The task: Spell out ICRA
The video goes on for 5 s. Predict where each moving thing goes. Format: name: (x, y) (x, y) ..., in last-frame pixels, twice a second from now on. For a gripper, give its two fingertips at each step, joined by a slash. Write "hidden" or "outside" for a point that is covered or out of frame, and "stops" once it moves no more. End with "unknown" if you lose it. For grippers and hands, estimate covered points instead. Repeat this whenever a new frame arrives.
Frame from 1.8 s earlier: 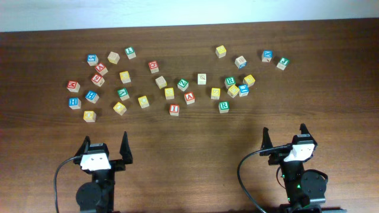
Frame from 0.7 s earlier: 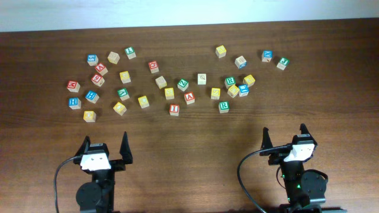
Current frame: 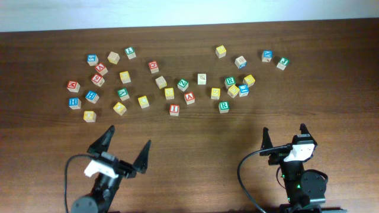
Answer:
robot's left gripper: (113, 127)/(144, 138) (82, 104)/(124, 115) (125, 95)/(152, 92) (138, 110)/(168, 108) (142, 99)/(171, 97) (147, 110)/(175, 110) (152, 115)/(179, 115) (153, 115)/(180, 115) (156, 110)/(182, 110) (160, 108)/(178, 108) (165, 108)/(181, 108)

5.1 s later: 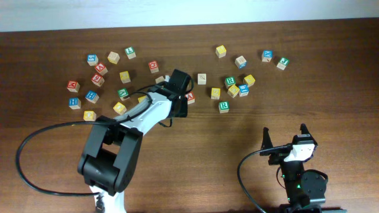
robot's left gripper: (168, 109)/(181, 109) (170, 110)/(176, 110) (159, 138)/(164, 137) (158, 138)/(163, 138) (155, 142)/(171, 141) (156, 141)/(168, 141) (159, 141)/(167, 141) (153, 143)/(170, 142) (131, 102)/(159, 95) (123, 103)/(150, 93) (131, 103)/(158, 94)

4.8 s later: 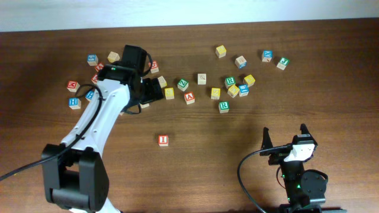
yellow letter C block: (143, 102) hidden hidden (145, 102) (146, 101) (168, 117) (183, 136) (179, 140) stops
robot's left gripper: (129, 104)/(156, 95) (134, 109)/(159, 101) (135, 101)/(153, 97) (139, 103)/(150, 101) (142, 101)/(148, 99) (158, 103)/(163, 101) (177, 139)/(182, 139) (174, 138)/(180, 137) (175, 139)/(182, 138) (174, 139)/(182, 139) (172, 135)/(185, 134)

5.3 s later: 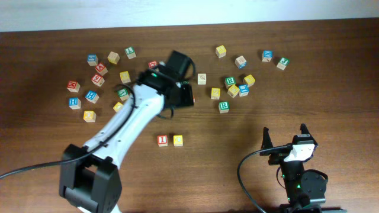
robot's left gripper: (170, 104)/(188, 101) (107, 108)/(132, 93) (112, 116)/(138, 103) (114, 111)/(140, 98) (112, 110)/(138, 97) (134, 103)/(162, 97) (143, 86)/(170, 80) (150, 93)/(175, 88) (110, 102)/(137, 91) (78, 119)/(104, 99) (78, 119)/(104, 99)
robot's right gripper: (266, 128)/(297, 126) (266, 128)/(297, 126) (266, 128)/(297, 126) (266, 128)/(297, 126) (266, 128)/(297, 126) (266, 128)/(297, 126) (266, 128)/(297, 126) (266, 128)/(297, 126) (266, 128)/(297, 126) (245, 139)/(269, 124) (246, 147)/(263, 126)

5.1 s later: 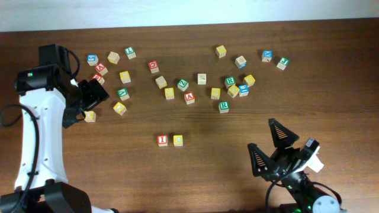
green letter R block: (224, 107) (224, 107) (224, 107) (224, 107) (224, 107) (222, 108) (208, 124) (197, 135) (196, 137) stops
robot's right gripper: (251, 143)/(268, 123) (238, 95)/(259, 86) (206, 102)/(232, 98) (214, 109)/(233, 105) (217, 109)/(229, 106) (218, 109)/(224, 108) (212, 126)/(217, 126) (189, 133)/(195, 133) (190, 140)/(197, 140) (179, 116)/(196, 113) (178, 101)/(194, 97)

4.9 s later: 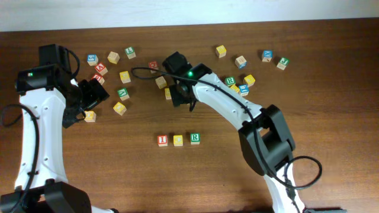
red letter A block: hidden hidden hidden (217, 110) (227, 119) hidden hidden hidden (210, 137) stops
robot's left gripper: (78, 118)/(104, 99) (78, 118)/(104, 99) (78, 118)/(104, 99) (78, 118)/(104, 99) (78, 118)/(104, 99) (78, 118)/(104, 99) (78, 118)/(104, 99) (78, 118)/(104, 99) (78, 118)/(104, 99) (78, 118)/(104, 99) (115, 122)/(136, 116)
robot's right gripper: (178, 99)/(194, 94) (181, 97)/(192, 94) (185, 100)/(191, 98) (208, 107)/(214, 105) (225, 119)/(232, 116) (210, 133)/(216, 132) (208, 138)/(215, 137) (205, 140)/(213, 139) (209, 118)/(224, 117) (279, 92)/(309, 103) (265, 122)/(283, 129)

